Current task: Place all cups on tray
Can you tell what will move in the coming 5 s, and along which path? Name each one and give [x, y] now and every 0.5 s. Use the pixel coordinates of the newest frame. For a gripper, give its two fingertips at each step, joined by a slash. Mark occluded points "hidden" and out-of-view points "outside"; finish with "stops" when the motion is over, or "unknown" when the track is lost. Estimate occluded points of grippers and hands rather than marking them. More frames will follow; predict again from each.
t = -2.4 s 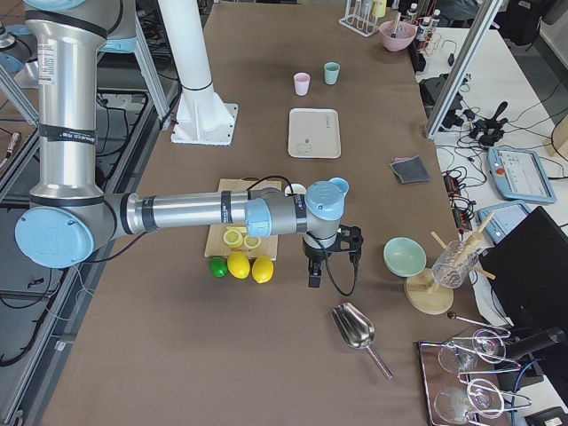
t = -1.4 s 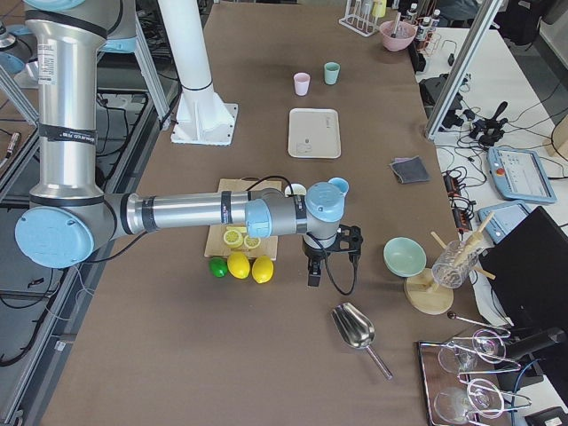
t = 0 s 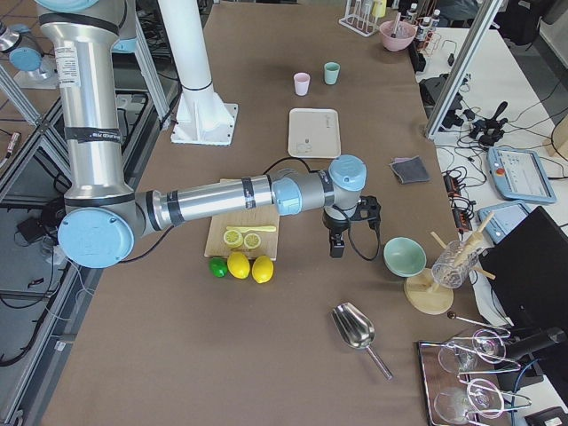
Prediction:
white cup: hidden hidden [296, 197] [296, 197] [296, 198] [299, 190] [303, 182] [309, 170] [312, 150] [311, 140] [309, 135]
robot's left gripper: outside outside/[327, 5] [318, 20]/[320, 27] [313, 36]/[315, 43] [312, 40]/[315, 46] [313, 41]/[316, 48] [313, 50]/[315, 58] [306, 61]/[307, 69] [299, 70]/[300, 78] [299, 78]/[299, 80] [307, 73]/[307, 73]
robot's right gripper: [330, 228]/[333, 254] [334, 214]/[336, 240] [328, 187]/[328, 211] [318, 178]/[316, 200] [297, 187]/[297, 207] [294, 195]/[294, 206] [301, 192]/[301, 193] [308, 178]/[308, 179] [313, 155]/[313, 156] [308, 141]/[308, 142] [306, 139]/[306, 140]

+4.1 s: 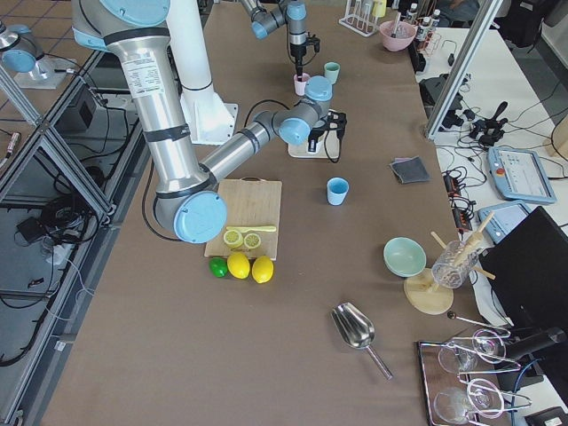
pink cup: [302, 83] [307, 79] [311, 75] [314, 76] [315, 76] hidden hidden hidden hidden [303, 111] [303, 111]
robot's left gripper: [299, 74]/[299, 80] [300, 78]/[300, 78] [310, 72]/[310, 72] [313, 73]/[314, 74] [308, 84]/[308, 85] [302, 97]/[302, 97] [301, 104]/[301, 105] [299, 106]/[300, 108] [309, 88]/[311, 97] [322, 69]/[325, 78] [330, 59]/[332, 68]
robot's right gripper: [312, 149]/[312, 150] [307, 139]/[307, 140] [307, 139]/[307, 140] [305, 142]/[305, 143] [310, 134]/[309, 144] [326, 121]/[323, 140] [344, 134]/[342, 153] [353, 146]/[353, 166] [359, 169]/[361, 189] [345, 184]/[347, 203] [338, 187]/[340, 205]

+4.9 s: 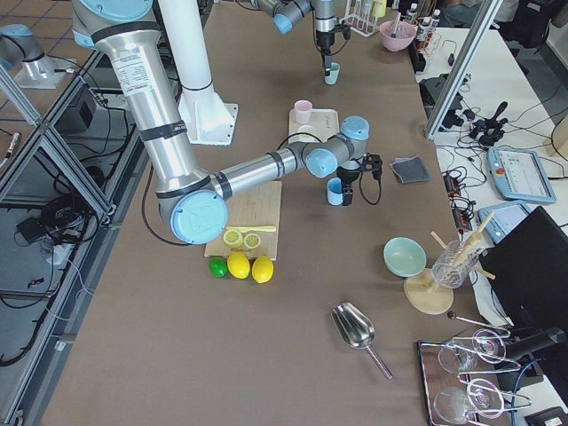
blue cup: [337, 191] [341, 184] [345, 177] [348, 170] [352, 157] [355, 145] [355, 136] [353, 129] [345, 130] [336, 132] [335, 138]
robot's left gripper: [328, 62]/[330, 70] [340, 51]/[341, 60] [347, 42]/[344, 53] [347, 49]/[345, 58] [343, 52]/[341, 62] [337, 56]/[335, 65] [333, 63]/[331, 70] [332, 67]/[332, 68] [340, 70]/[340, 70] [332, 85]/[332, 85] [326, 95]/[326, 95]
robot's right gripper: [340, 185]/[341, 205] [337, 195]/[337, 201] [341, 190]/[341, 190] [351, 171]/[351, 172] [356, 158]/[356, 159] [357, 147]/[357, 148] [356, 142]/[356, 143] [353, 133]/[353, 134] [345, 132]/[345, 132] [334, 135]/[334, 136] [334, 141]/[333, 142]

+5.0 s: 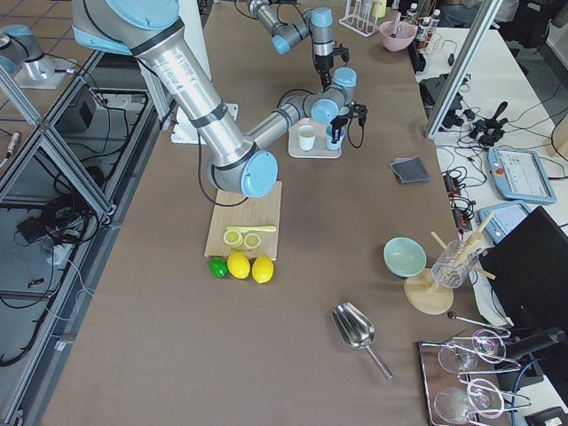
robot's left gripper: [326, 95]/[326, 95] [320, 103]/[320, 104] [320, 107]/[320, 107] [327, 100]/[328, 103] [336, 70]/[338, 78] [342, 38]/[343, 46] [339, 19]/[340, 27] outside/[332, 8] outside outside outside
robot's right gripper: [334, 141]/[333, 142] [335, 139]/[335, 140] [340, 123]/[339, 136] [346, 118]/[344, 136] [350, 125]/[348, 143] [351, 154]/[352, 173] [353, 178]/[353, 199] [353, 205]/[354, 229] [330, 242]/[330, 270] [309, 266]/[308, 296] [311, 262]/[310, 292]

